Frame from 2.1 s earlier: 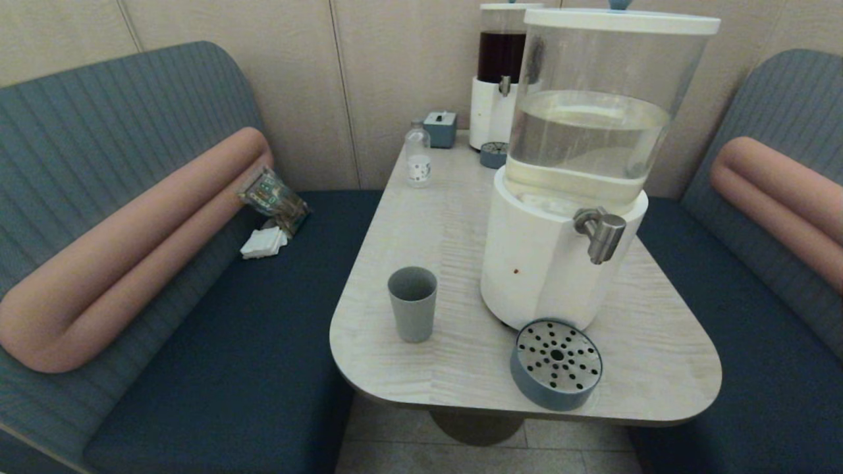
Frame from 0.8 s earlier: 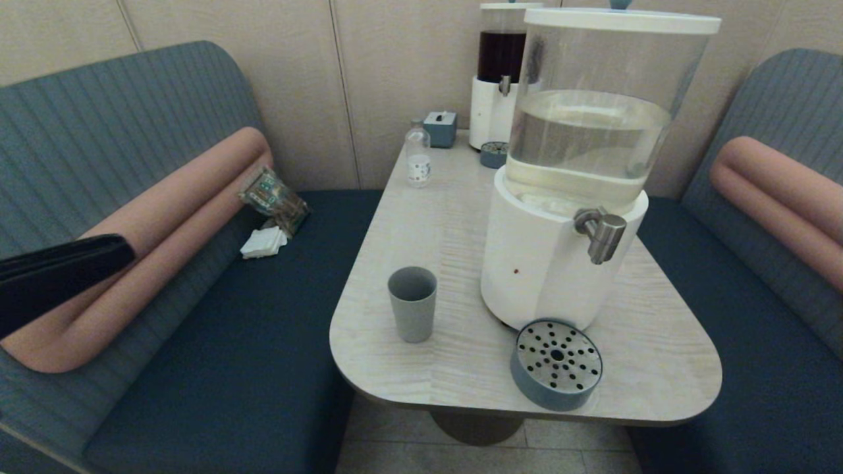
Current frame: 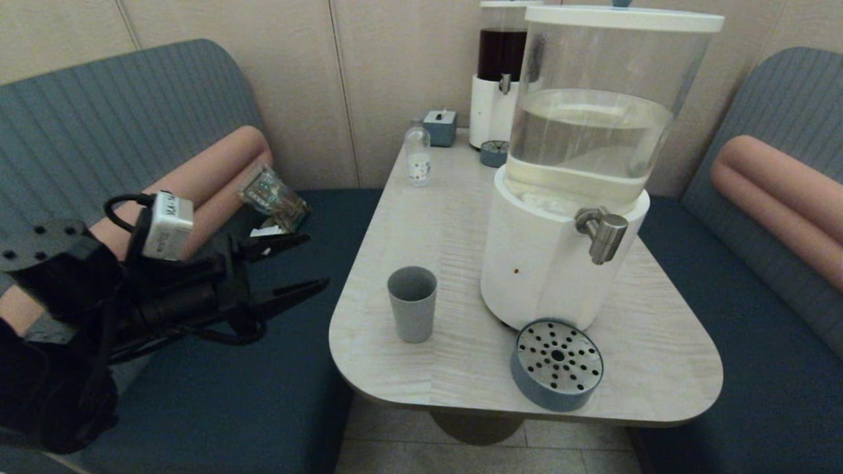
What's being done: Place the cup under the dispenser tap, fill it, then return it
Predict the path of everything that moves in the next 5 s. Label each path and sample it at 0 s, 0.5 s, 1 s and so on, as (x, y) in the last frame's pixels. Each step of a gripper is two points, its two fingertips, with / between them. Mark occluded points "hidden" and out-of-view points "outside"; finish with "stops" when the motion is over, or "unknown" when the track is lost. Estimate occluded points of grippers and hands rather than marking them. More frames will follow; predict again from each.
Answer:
grey cup: (414, 304) (414, 304) (414, 304) (414, 304) (412, 302) (410, 297) (405, 289) (429, 281) (491, 288) (528, 302) (555, 315)
robot's left gripper: (306, 234)/(322, 275) (344, 278)/(355, 323) (368, 283)/(379, 325) (391, 292)/(402, 334) (410, 289)/(423, 331) (420, 283)/(432, 312) (420, 282)/(430, 307) (432, 264)/(444, 294) (504, 273)/(523, 309) (547, 286)/(567, 324) (562, 297)/(582, 334)

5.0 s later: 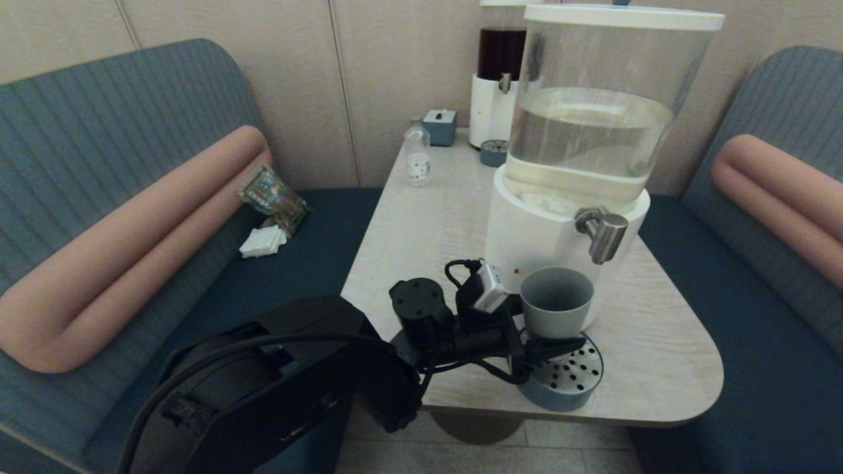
grey cup: (555, 315) (559, 314) (563, 318) (568, 319) (574, 320) stops
robot's left gripper: (562, 297)/(582, 334) (568, 296)/(588, 333) (569, 300)/(589, 336) (570, 298)/(595, 344) (567, 297)/(595, 350) (555, 305)/(586, 363) (532, 318)/(563, 379) (470, 316)/(500, 376) (366, 284)/(374, 297) (135, 206)/(137, 206) outside

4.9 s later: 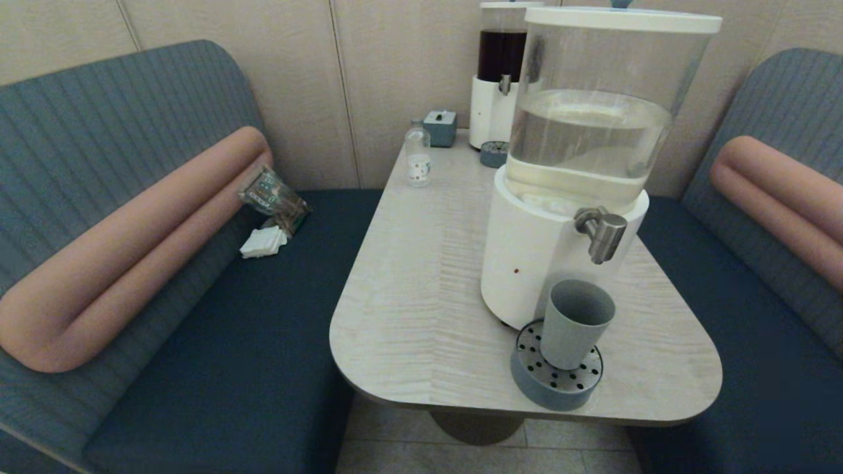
robot's right gripper: outside outside outside outside outside outside outside outside (770, 173)/(771, 173) (688, 179)/(690, 179) (650, 193)/(651, 193)

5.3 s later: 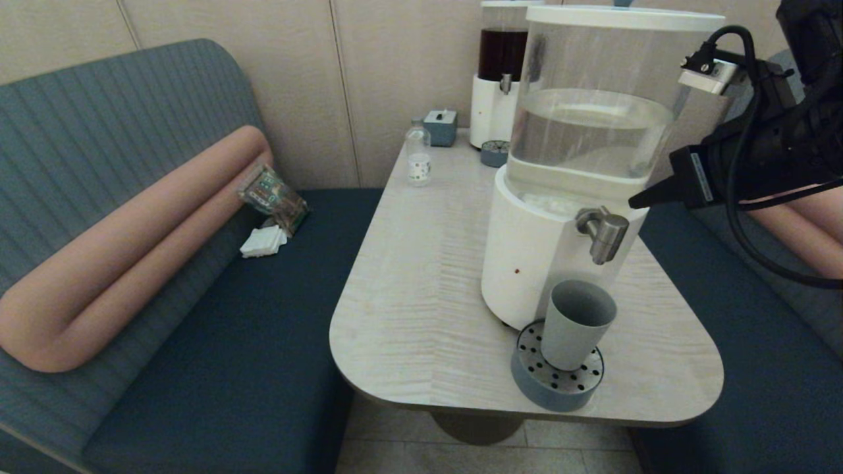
robot's right gripper: (632, 196)/(633, 196) (610, 205)/(611, 205) (602, 209)/(603, 209) (604, 207)/(606, 206) (600, 204)/(602, 203) (588, 206)/(589, 206) (581, 207)/(582, 206) (586, 186)/(587, 186) (620, 180)/(621, 179) (630, 179)/(631, 179) (643, 184)/(644, 183)

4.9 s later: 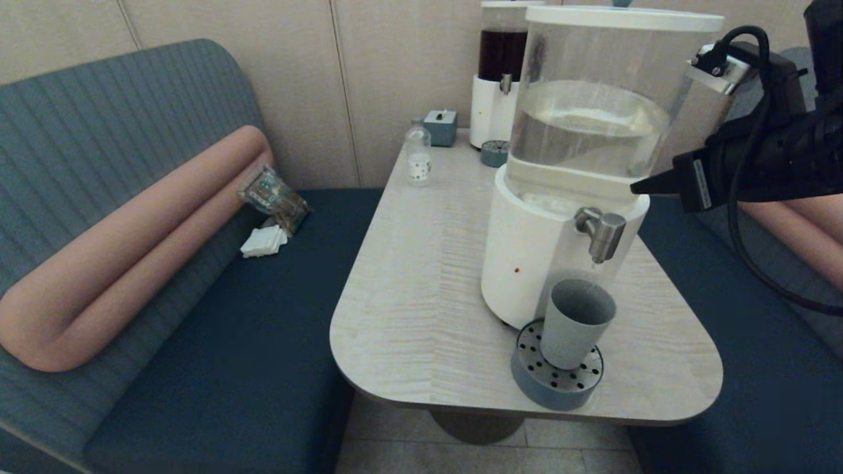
robot's right gripper: (635, 182)/(636, 181) (686, 196)/(687, 196) outside outside outside outside outside outside stops

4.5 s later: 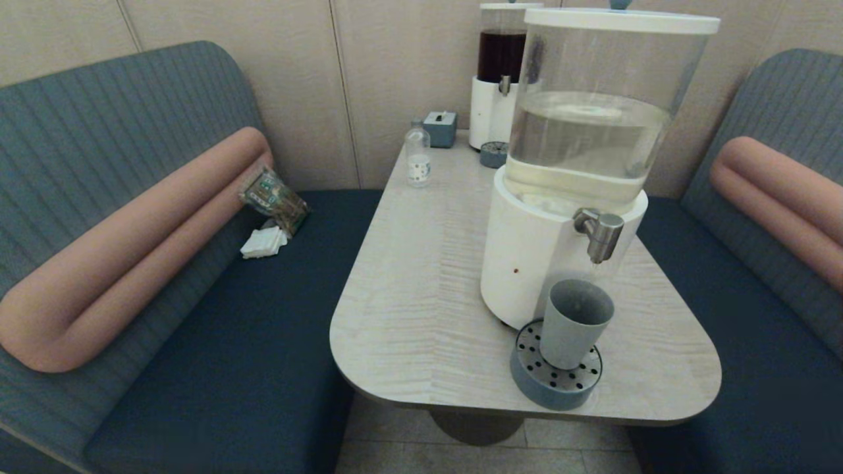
grey cup: (577, 324) (584, 340) (587, 349) stops
metal tap lever: (589, 216) (599, 229) (606, 237) stops
robot's left gripper: outside outside outside (62, 233)/(59, 234) (240, 235)/(239, 237) (369, 250)/(369, 251) (474, 251)/(475, 253) (501, 242)/(502, 243) (547, 239)/(548, 240) (563, 239)/(564, 240) (585, 240)/(587, 241)

